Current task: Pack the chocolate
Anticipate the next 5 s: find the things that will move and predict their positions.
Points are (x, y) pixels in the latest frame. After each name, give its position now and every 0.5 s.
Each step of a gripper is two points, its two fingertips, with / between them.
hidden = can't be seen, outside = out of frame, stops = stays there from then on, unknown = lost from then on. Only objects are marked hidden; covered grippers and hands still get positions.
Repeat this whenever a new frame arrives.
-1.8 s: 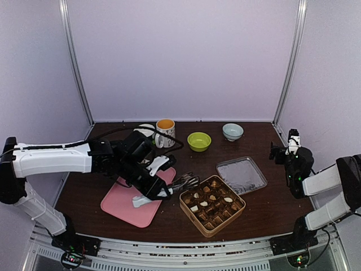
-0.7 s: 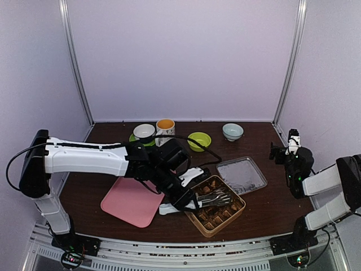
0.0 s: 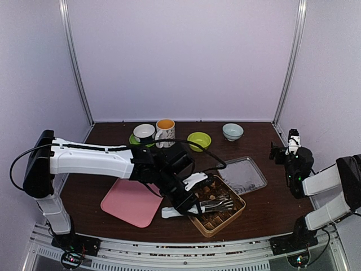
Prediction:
metal tongs with white handle: (199, 208) (199, 210) (199, 210) (199, 210) (194, 203) (172, 194) (137, 195) (125, 190) (134, 183) (138, 178) (139, 177)
white oval chocolate: (227, 205) (228, 208) (227, 209) (226, 211) stops
robot's left gripper: (196, 211)/(200, 216) (197, 214)/(201, 219) (196, 214)/(200, 219) (195, 213)/(201, 219) (195, 211)/(200, 216) (171, 192)/(177, 197) (133, 199)/(142, 202) (119, 194)/(128, 195) (132, 187)/(141, 189) (136, 183)/(144, 184) (137, 181)/(145, 183)

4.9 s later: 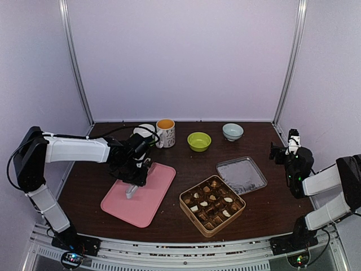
metal tongs with white handle: (139, 177) (139, 177) (138, 176) (165, 192) (185, 208) (189, 214) (189, 214) (188, 213) (185, 210) (160, 189) (125, 174)
dark chocolate piece: (148, 164) (149, 164) (157, 164) (191, 184) (216, 205) (220, 213) (219, 214) (218, 216) (218, 219) stops
robot's left gripper: (136, 182)/(145, 183) (137, 181)/(145, 183) (137, 180)/(143, 182) (158, 198)/(162, 202) (183, 213)/(187, 218) (186, 218)/(189, 223) (186, 217)/(189, 223) (185, 216)/(189, 222) (185, 215)/(189, 222) (156, 188)/(164, 194) (119, 178)/(129, 180)

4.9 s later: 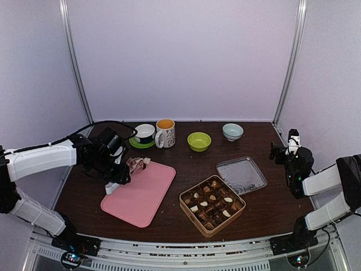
metal tongs with white handle: (125, 174) (126, 174) (125, 173) (119, 168) (121, 168) (138, 183) (161, 206) (171, 216) (175, 217) (177, 218) (178, 217)
white square chocolate: (136, 167) (136, 167) (135, 166) (134, 159) (142, 156) (168, 174) (194, 204) (204, 217) (207, 220) (208, 222) (208, 223)
robot's left gripper: (120, 179)/(130, 181) (119, 179)/(128, 181) (122, 178)/(129, 180) (112, 166)/(119, 168) (116, 168)/(122, 170) (137, 187)/(141, 191) (162, 211)/(165, 217) (171, 220)/(173, 226) (175, 220)/(177, 226) stops

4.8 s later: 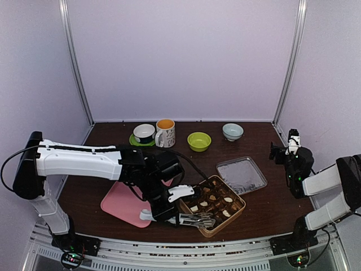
metal tongs with white handle: (177, 218) (179, 216) (165, 188) (138, 179) (124, 184) (125, 185) (130, 188) stops
robot's left gripper: (175, 220)/(177, 227) (176, 217)/(179, 225) (165, 191)/(169, 198) (133, 180)/(141, 184) (120, 188)/(128, 191) (120, 189)/(129, 191) (119, 187)/(133, 190) (114, 177)/(134, 181) (128, 173)/(143, 179) (152, 188)/(161, 195) (169, 193)/(177, 198)
robot's right gripper: (272, 142)/(291, 144) (272, 142)/(291, 144) (272, 142)/(291, 144) (272, 142)/(291, 144) (272, 142)/(291, 144) (271, 137)/(291, 139) (264, 148)/(284, 147) (267, 153)/(287, 156) (255, 176)/(269, 175) (244, 189)/(259, 185) (246, 204)/(261, 201)

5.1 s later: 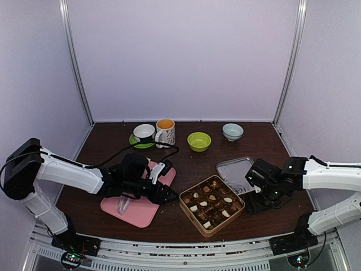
white oval chocolate: (226, 213) (225, 213) hidden hidden (216, 193) stops
dark chocolate piece: (217, 219) (217, 219) hidden hidden (218, 201) stops
white square chocolate: (207, 225) (206, 225) hidden hidden (207, 204) stops
square gold chocolate tin: (212, 205) (212, 205) (204, 198) (201, 194) stops
bear-print tin lid with silver underside: (241, 176) (241, 176) (241, 176) (241, 176) (241, 176) (242, 174) (242, 171) (243, 168) (227, 134) (195, 97) (184, 74)
robot's left gripper: (172, 193)/(179, 198) (172, 194)/(178, 196) (162, 188)/(167, 190) (154, 184)/(160, 186) (150, 181)/(157, 183) (145, 177)/(155, 181) (144, 178)/(155, 182) (144, 177)/(155, 181) (146, 163)/(156, 164) (143, 133)/(149, 133) (148, 115)/(148, 114)
robot's right gripper: (246, 211)/(261, 206) (228, 228)/(235, 225) (205, 225)/(213, 221) (195, 209)/(204, 203) (223, 180)/(231, 177) (227, 186)/(234, 184) (226, 187)/(228, 187) (232, 179)/(232, 179) (225, 146)/(225, 146) (204, 106)/(204, 106) (205, 71)/(205, 71)

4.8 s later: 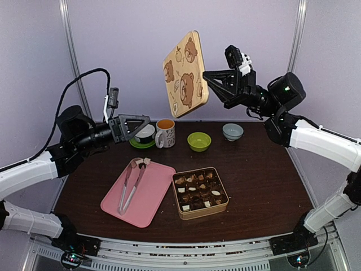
bear-print tin lid with silver underside: (186, 75) (180, 73) (168, 84) (172, 81) (182, 99) (186, 128) (194, 159) (199, 178) (202, 187) stops
robot's left gripper: (146, 120)/(149, 120) (153, 109)/(152, 107) (156, 106)/(153, 105) (152, 103)/(151, 102) (157, 109)/(157, 109) (165, 132)/(164, 131) (175, 165)/(176, 162) (178, 187)/(180, 184) (178, 188)/(180, 185) (176, 192)/(178, 189) (168, 193)/(175, 188)
robot's right gripper: (203, 76)/(203, 76) (203, 72)/(203, 73) (191, 81)/(191, 81) (206, 79)/(204, 81) (213, 97)/(205, 105) (212, 127)/(211, 132) (215, 162)/(216, 163) (220, 184)/(221, 185) (219, 187)/(223, 188) (223, 194)/(228, 194) (223, 195)/(229, 195)

